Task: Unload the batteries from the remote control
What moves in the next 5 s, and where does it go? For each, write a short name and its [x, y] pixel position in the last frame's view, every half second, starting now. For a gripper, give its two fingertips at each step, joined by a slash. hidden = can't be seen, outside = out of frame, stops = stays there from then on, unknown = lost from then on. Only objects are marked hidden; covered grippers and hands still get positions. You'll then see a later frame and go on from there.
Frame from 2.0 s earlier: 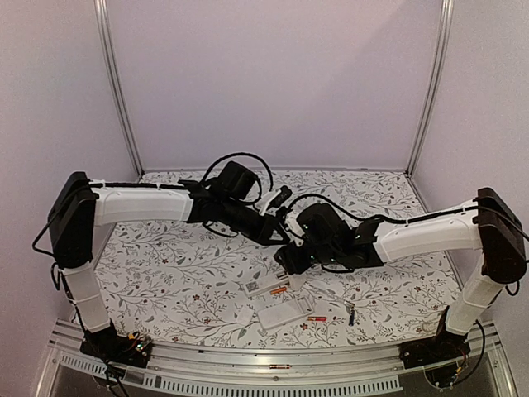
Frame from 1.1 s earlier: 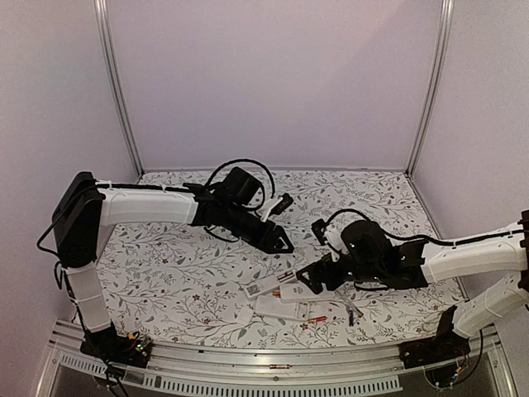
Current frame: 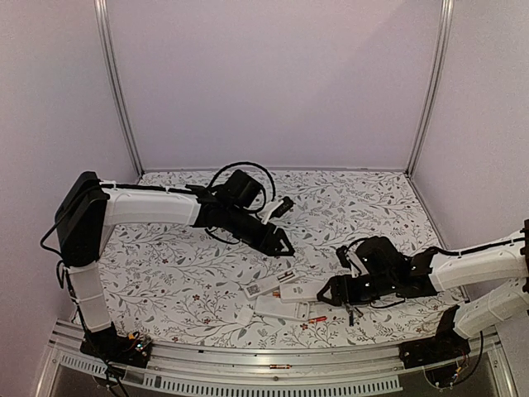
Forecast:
white remote with green sticker: [304, 292] [303, 292] [302, 290] [301, 286] [303, 272] [304, 258] [307, 244] [311, 232] [311, 227] [311, 229] [315, 244]
white battery cover: [322, 292] [321, 291] [319, 286] [318, 281] [319, 263] [319, 245] [320, 227] [323, 212] [320, 204] [320, 206] [328, 221]
robot's left gripper: [283, 250]/[293, 254] [283, 249]/[294, 253] [283, 245]/[294, 250] [283, 245]/[294, 250] [284, 243]/[294, 247] [286, 247]/[298, 252] [286, 246]/[299, 250] [296, 247]/[300, 247] [297, 244]/[298, 244] [296, 245]/[296, 245] [300, 263]/[300, 264]
robot's right gripper: [318, 297]/[337, 297] [317, 292]/[332, 303] [315, 287]/[324, 297] [317, 279]/[323, 289] [315, 271]/[316, 274] [316, 258]/[317, 260] [325, 233]/[326, 235] [330, 219]/[331, 221] [332, 216]/[332, 217] [343, 203]/[354, 216] [325, 231]/[336, 228]

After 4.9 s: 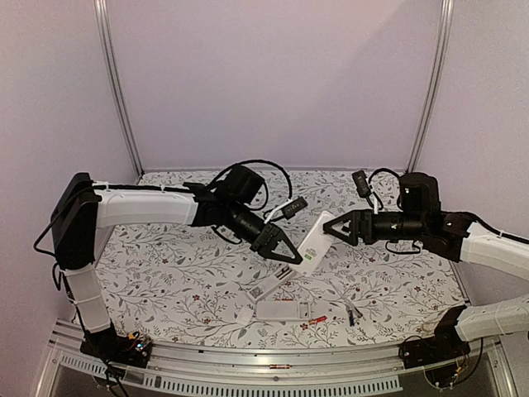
white remote with green sticker: [315, 243] [316, 249] [317, 255] [317, 259] [315, 260] [316, 257] [320, 255] [320, 258] [320, 262] stops
white battery cover: [328, 221] [328, 225] [331, 231] [331, 237] [330, 237] [330, 235] [334, 232] [336, 236] [335, 242] stops
robot's left gripper: [300, 260]/[300, 261] [299, 266]/[299, 267] [300, 271]/[300, 271] [299, 275]/[300, 276] [299, 276]/[299, 277] [299, 275]/[299, 276] [302, 272]/[302, 273] [301, 276]/[301, 277] stops
robot's right gripper: [325, 226]/[337, 224] [332, 229]/[334, 228] [336, 231]/[338, 231] [331, 241]/[336, 239] [329, 244]/[331, 243] [330, 240]/[332, 239] [336, 235]/[338, 234] [346, 227]/[350, 227] [344, 229]/[353, 229] [333, 249]/[342, 244] [337, 239]/[342, 237]

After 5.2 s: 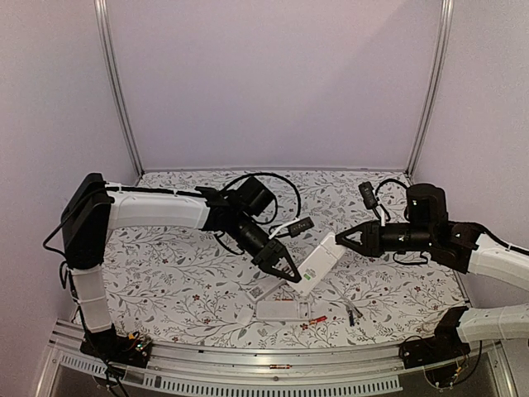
white remote with green sticker: [317, 264] [317, 266] [317, 268] [315, 270] [313, 272] [311, 274] [309, 269] [304, 264] [294, 278] [299, 287] [299, 287]
white battery cover: [334, 245] [334, 247] [334, 250] [331, 252] [329, 255] [330, 259] [339, 256] [342, 255] [343, 279] stops
robot's left gripper: [299, 279]/[299, 280] [299, 281]/[299, 281] [298, 281]/[299, 281] [296, 282]/[297, 283] [294, 284]/[295, 285] [293, 287]/[293, 287] [294, 282]/[295, 282] [289, 274]/[289, 275] [276, 287]/[277, 288] [282, 298]/[282, 299] [284, 298]/[284, 299]
robot's right gripper: [338, 237]/[341, 236] [336, 240]/[338, 239] [335, 243]/[338, 242] [332, 247]/[335, 245] [330, 251]/[332, 249] [329, 256]/[329, 255] [341, 243]/[341, 243] [349, 255]/[350, 254] [342, 264]/[352, 263] [330, 264]/[336, 259] [318, 277]/[319, 275]

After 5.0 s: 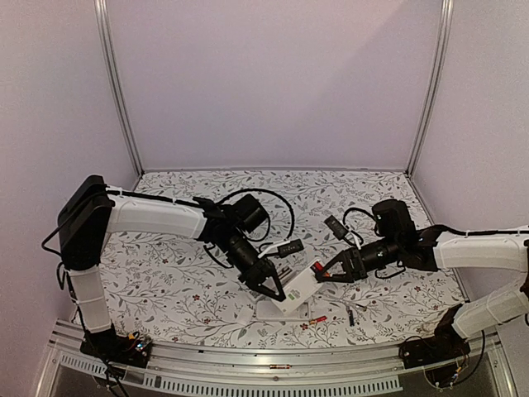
white remote with green sticker: [299, 287] [304, 274] [323, 267] [313, 275] [298, 284] [292, 289] stops
thin clear-handled screwdriver: [345, 301] [345, 301] [345, 301] [345, 301] [345, 301] [345, 301] [345, 301] [345, 301] [346, 299] [335, 289] [321, 277]
black battery: [351, 318] [351, 318] [351, 318] [351, 318] [351, 318] [351, 318] [351, 318] [351, 318] [351, 318] [344, 325] [333, 335]
robot's left gripper: [284, 298]/[284, 299] [283, 279]/[285, 286] [249, 249]/[264, 252] [246, 241]/[262, 240] [246, 242]/[262, 241] [244, 242]/[260, 242] [241, 241]/[257, 240] [241, 242]/[257, 241] [241, 242]/[257, 241] [243, 243]/[259, 242] [265, 240]/[278, 242]
robot's right gripper: [317, 277]/[318, 275] [320, 263]/[321, 263] [337, 260]/[339, 261] [328, 267]/[330, 268] [306, 274]/[309, 275] [311, 266]/[330, 271] [344, 287]/[366, 289] [352, 301]/[364, 301] [345, 303]/[353, 302] [340, 296]/[342, 295] [320, 276]/[321, 275]

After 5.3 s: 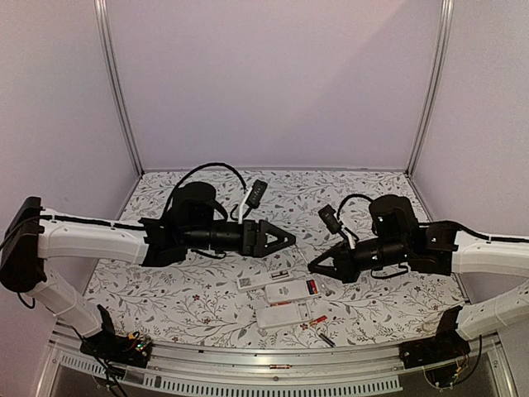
thin clear-handled screwdriver: [312, 270] [306, 275] [300, 262] [287, 229] [278, 218] [281, 220] [290, 219] [332, 247] [335, 255] stops
robot's left gripper: [285, 240]/[295, 241] [295, 249]/[296, 249] [291, 248]/[291, 248] [265, 210]/[265, 210] [252, 199]/[252, 199] [254, 200]/[254, 200] [257, 219]/[264, 220] [264, 277]/[278, 284] [268, 297]/[279, 304] [258, 291]/[271, 302] [264, 287]/[274, 302]
robot's right gripper: [310, 267]/[311, 266] [301, 268]/[302, 267] [297, 262]/[314, 249] [304, 230]/[314, 232] [290, 223]/[292, 225] [287, 223]/[287, 224] [300, 224]/[301, 225] [340, 248]/[342, 248] [343, 257]/[345, 257] stops

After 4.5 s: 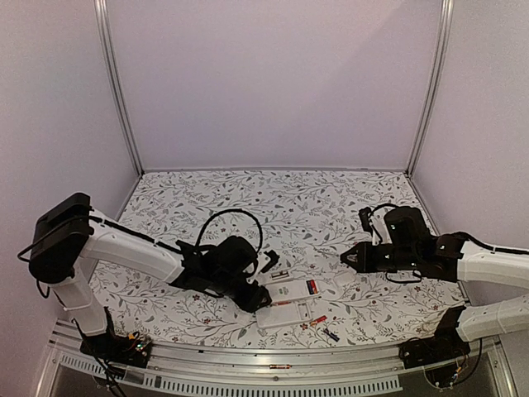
white remote with green sticker: [293, 290] [293, 290] [296, 290] [299, 289] [303, 288] [299, 291] stops
plain white remote: [283, 314] [283, 314] [283, 314] [283, 314] [283, 314] [285, 320] [286, 326] stops
thin clear-handled screwdriver: [336, 256] [337, 256] [339, 260] [341, 267] [344, 275] [345, 275] [346, 273] [347, 272] [347, 278] [344, 285] [341, 286]
red battery: [282, 303] [282, 303] [282, 303] [282, 303] [282, 303] [281, 308] [282, 314] stops
robot's left gripper: [257, 290]/[270, 302] [264, 287]/[274, 302] [270, 283]/[277, 301] [276, 280]/[282, 300] [284, 276]/[289, 297] [274, 291]/[281, 308] [268, 292]/[283, 314] [276, 288]/[288, 311] [280, 288]/[288, 304] stops
robot's right gripper: [343, 257]/[345, 257] [345, 257]/[347, 257] [346, 263]/[348, 263] [351, 276]/[353, 277] [350, 276]/[352, 276] [350, 275]/[352, 276] [352, 273]/[354, 273] [353, 273]/[354, 273] [354, 278]/[356, 278] [349, 287]/[351, 288] [345, 287]/[347, 288]

